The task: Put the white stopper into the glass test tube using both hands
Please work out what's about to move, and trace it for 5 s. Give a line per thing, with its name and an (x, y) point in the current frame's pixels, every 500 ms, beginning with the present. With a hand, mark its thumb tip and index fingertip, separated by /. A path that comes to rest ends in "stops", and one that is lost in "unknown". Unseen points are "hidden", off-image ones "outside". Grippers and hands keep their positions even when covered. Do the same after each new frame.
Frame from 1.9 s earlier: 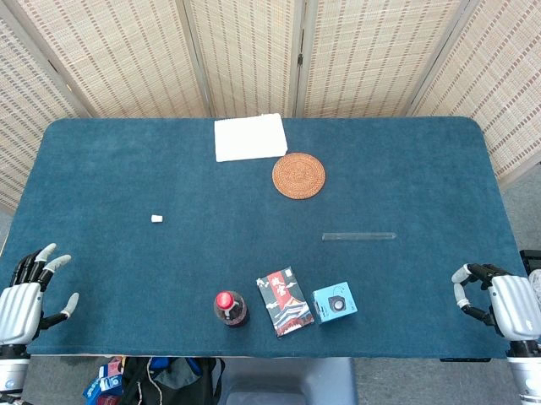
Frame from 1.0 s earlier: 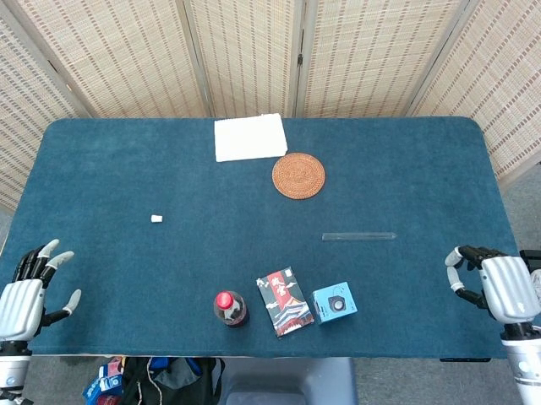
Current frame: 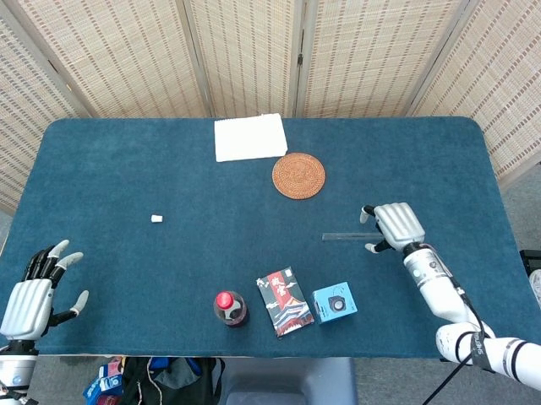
glass test tube: (359, 236) (359, 236) (359, 236) (359, 236) (359, 236) (357, 236) (358, 229) (381, 213) (402, 217) (402, 224) (400, 225)
left robot hand: (86, 292)/(82, 254) (89, 293)/(84, 256) (86, 294)/(81, 256) (87, 294)/(83, 256) (86, 295)/(81, 257) (85, 295)/(81, 257) (90, 275)/(87, 237) (111, 230)/(114, 198) (137, 225)/(139, 206) (143, 229)/(145, 220) (146, 227)/(148, 219)
right robot hand: (367, 246)/(363, 221) (358, 243)/(355, 224) (353, 244)/(351, 229) (356, 243)/(354, 231) (354, 242)/(353, 232) (351, 240)/(350, 231) (351, 233)/(350, 223) (372, 219)/(373, 207) (395, 223)/(396, 210) (395, 230)/(396, 218) (392, 231)/(392, 218)

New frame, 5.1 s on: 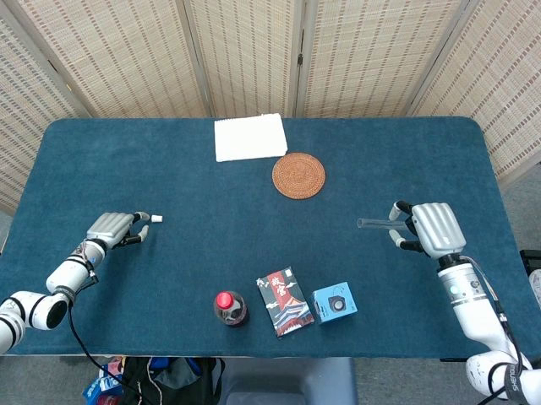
left robot hand: (146, 226)/(149, 219) (155, 225)/(156, 218) (160, 224)/(162, 214) (150, 218)/(158, 190) (161, 219)/(168, 201) (166, 221)/(171, 207) (167, 224)/(172, 210) (167, 224)/(170, 211) (167, 221)/(170, 212) stops

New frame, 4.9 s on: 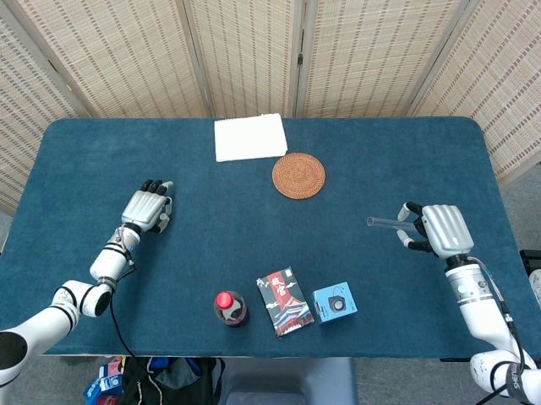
white stopper: (165, 217) (163, 208) (169, 199) (186, 196) (212, 202) (225, 205) (230, 206) (231, 208) (234, 210) (235, 213) (230, 214)
glass test tube: (407, 226) (403, 225) (367, 223) (323, 221) (283, 220) (267, 216) stops
left robot hand: (167, 219)/(168, 213) (166, 211)/(167, 204) (170, 202)/(171, 194) (186, 200)/(187, 191) (211, 206)/(214, 197) (225, 210)/(227, 200) (230, 212)/(232, 201) (231, 213)/(235, 203) (233, 215)/(236, 205) (236, 218)/(241, 205) (230, 218)/(244, 190)
right robot hand: (399, 231)/(400, 220) (395, 230)/(396, 219) (358, 228)/(358, 217) (314, 226)/(313, 215) (275, 224)/(274, 213) (261, 221)/(260, 209) stops

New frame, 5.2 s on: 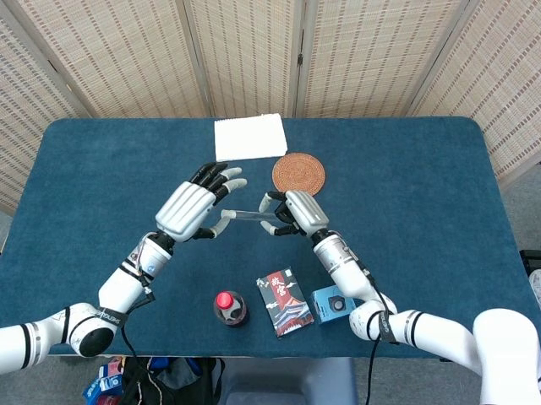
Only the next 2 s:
white stopper: (228, 214) (253, 225) (258, 231) (260, 239) (261, 241)
glass test tube: (270, 217) (291, 224) (295, 231) stops
left robot hand: (227, 218)/(245, 182) (188, 218)/(202, 178) (172, 219)/(184, 178) (169, 220)/(181, 180) (151, 218)/(159, 178)
right robot hand: (262, 222)/(261, 211) (287, 229)/(286, 220) (289, 235)/(289, 226) (292, 238)/(290, 226) (305, 227)/(302, 210)

